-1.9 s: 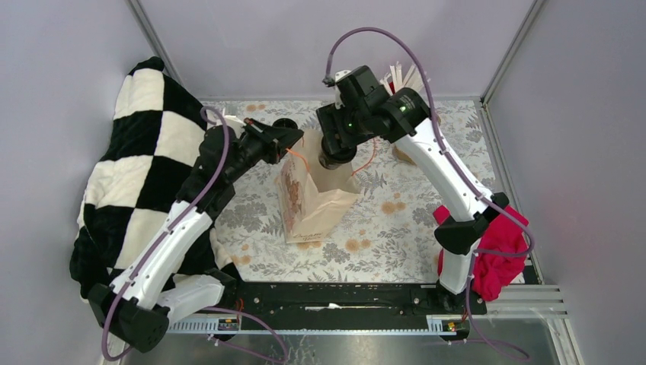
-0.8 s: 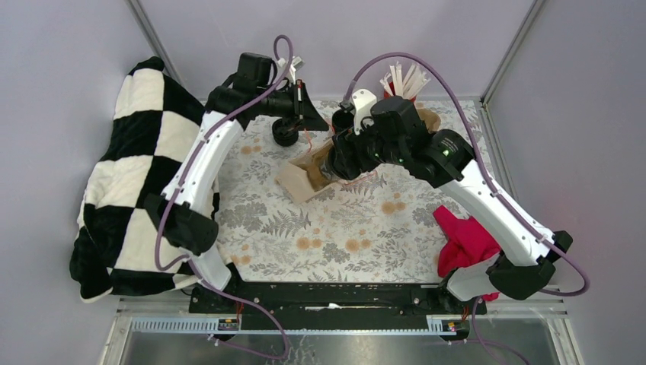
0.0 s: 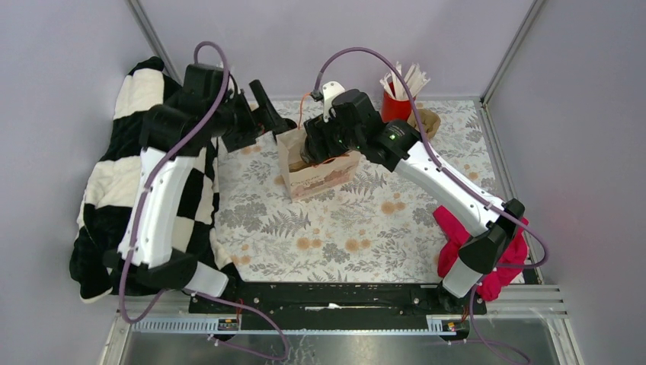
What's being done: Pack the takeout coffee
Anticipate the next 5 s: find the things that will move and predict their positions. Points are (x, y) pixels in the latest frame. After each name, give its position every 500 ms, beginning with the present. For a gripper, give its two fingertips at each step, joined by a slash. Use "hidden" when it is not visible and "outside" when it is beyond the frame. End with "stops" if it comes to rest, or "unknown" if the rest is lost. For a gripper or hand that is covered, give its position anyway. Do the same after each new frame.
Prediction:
paper bag with orange handles: (318, 164) (320, 165) (321, 166) (323, 167) (322, 177) (321, 187) (321, 188) (321, 186) stops
black lidded coffee cup: (314, 151) (320, 153) (325, 155) (331, 157) hidden hidden hidden hidden hidden hidden hidden
robot's left gripper: (258, 140)/(286, 124) (281, 154)/(301, 148) (283, 151)/(290, 149) (287, 152)/(287, 152) (294, 174)/(294, 174) (298, 189)/(298, 189) (294, 193)/(294, 193) (294, 194)/(294, 194) (289, 191)/(289, 191) stops
robot's right gripper: (312, 149)/(333, 136) (313, 146)/(336, 134) (315, 147)/(337, 134) (327, 160)/(346, 142) (335, 193)/(341, 166) (334, 201)/(332, 175) (331, 207)/(328, 182) (321, 193)/(318, 168) (331, 192)/(328, 168) (329, 192)/(322, 169) (335, 181)/(327, 160)

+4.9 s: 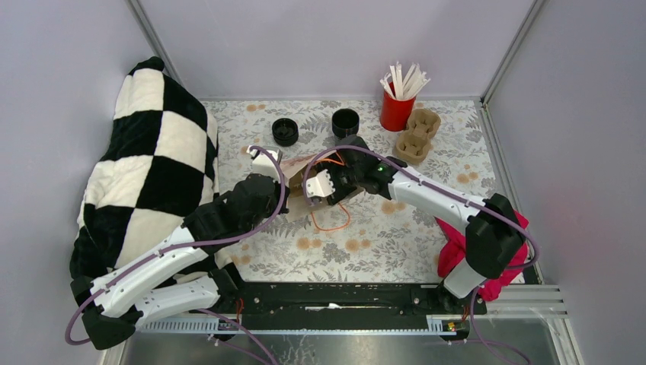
paper bag with orange handles: (323, 182) (323, 182) (323, 185) (324, 189) (325, 193) (321, 203) (321, 205) (322, 205) (323, 204) (329, 206) (329, 212)
robot's left gripper: (288, 189)/(288, 189) (288, 189)/(288, 189) (290, 188)/(290, 188) (290, 190)/(290, 190) (291, 197)/(291, 197) (290, 209)/(290, 209) (291, 211)/(291, 211) (292, 212)/(292, 212) (291, 212)/(291, 212) (297, 214)/(297, 214) (299, 221)/(299, 221)
robot's right gripper: (335, 182)/(326, 161) (331, 181)/(323, 160) (324, 179)/(317, 158) (322, 183)/(314, 161) (329, 197)/(321, 175) (327, 209)/(318, 186) (330, 203)/(322, 181) (333, 200)/(326, 178) (328, 198)/(322, 175) (332, 204)/(326, 180) (337, 213)/(330, 190)

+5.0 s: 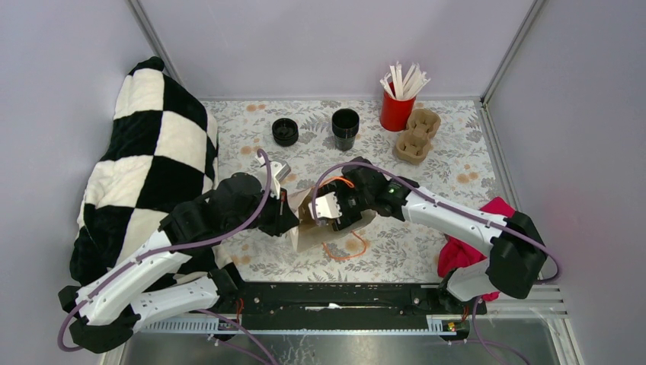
paper bag with orange handles: (329, 213) (328, 214) (328, 215) (327, 216) (324, 215) (317, 207) (311, 198) (308, 191) stops
robot's left gripper: (299, 221)/(299, 221) (298, 221)/(298, 221) (299, 220)/(299, 220) (301, 223)/(301, 223) (298, 219)/(298, 219) (288, 207)/(288, 207) (283, 200)/(283, 200) (273, 182)/(273, 182) (265, 170)/(265, 170) stops
robot's right gripper: (337, 214)/(330, 191) (332, 209)/(323, 186) (331, 211)/(321, 189) (333, 213)/(323, 191) (328, 214)/(319, 193) (326, 215)/(316, 193) (324, 212)/(318, 189) (323, 209)/(319, 187) (321, 211)/(318, 188) (319, 212)/(317, 189) (324, 209)/(322, 187)

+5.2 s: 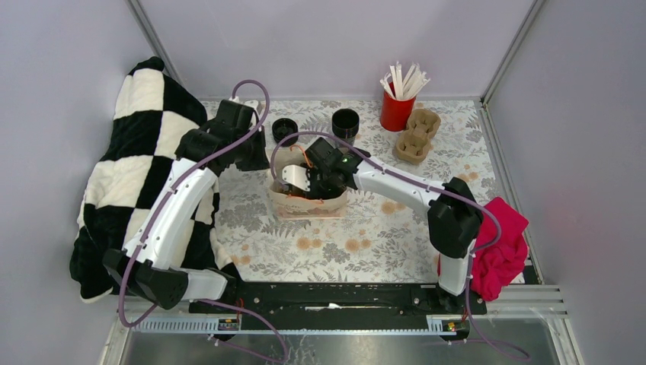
black lidded coffee cup: hidden hidden hidden hidden (328, 188) (328, 188) (327, 187) (324, 184) (315, 175) (318, 177) (322, 179)
robot's left gripper: (268, 165)/(268, 165) (274, 165)/(274, 165) (276, 166)/(276, 166) (277, 170)/(277, 170) (274, 177)/(274, 177) (274, 177)/(274, 177) (273, 177)/(273, 177) (269, 171)/(269, 171) (268, 173)/(268, 173) (268, 177)/(268, 177) (267, 171)/(267, 171)
robot's right gripper: (323, 207)/(322, 185) (326, 211)/(328, 184) (321, 206)/(326, 176) (321, 199)/(330, 164) (352, 150)/(385, 133) (342, 159)/(366, 152) (345, 149)/(345, 149) (342, 148)/(342, 148) (337, 156)/(337, 156) (339, 160)/(339, 160) (340, 154)/(343, 153)

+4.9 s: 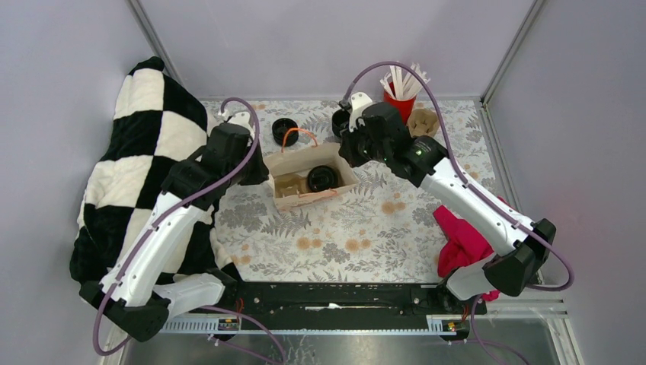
robot's left gripper: (267, 171)/(267, 171) (265, 168)/(267, 168) (245, 156)/(269, 152) (231, 151)/(260, 148) stops
robot's right gripper: (340, 152)/(340, 152) (329, 134)/(353, 124) (377, 73)/(404, 71) (400, 78)/(403, 78) (386, 71)/(397, 71) (381, 81)/(389, 81) (383, 83)/(390, 82) (381, 81)/(388, 80) (381, 82)/(388, 80) (382, 88)/(386, 87) (387, 85)/(387, 85)

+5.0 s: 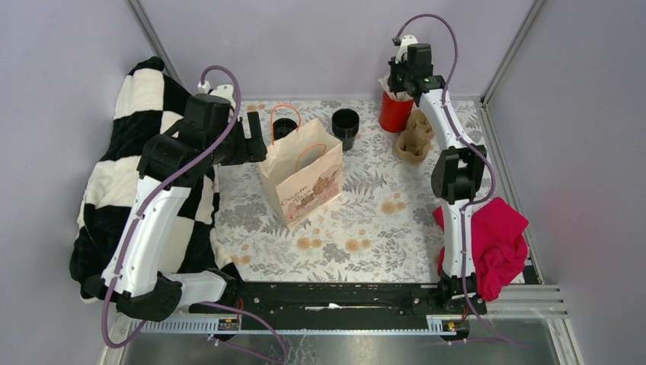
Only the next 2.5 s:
white wrapped straw: (401, 90) (395, 76) (353, 74) (292, 158) hidden hidden
robot's left gripper: (233, 152)/(265, 149) (232, 150)/(264, 146) (221, 135)/(253, 130) (221, 148)/(249, 150) (214, 160)/(243, 163) (175, 139)/(211, 141)
robot's right gripper: (389, 82)/(389, 82) (398, 48)/(398, 48) (382, 45)/(382, 45) (300, 139)/(300, 139) (299, 138)/(325, 123) (472, 119)/(505, 112)

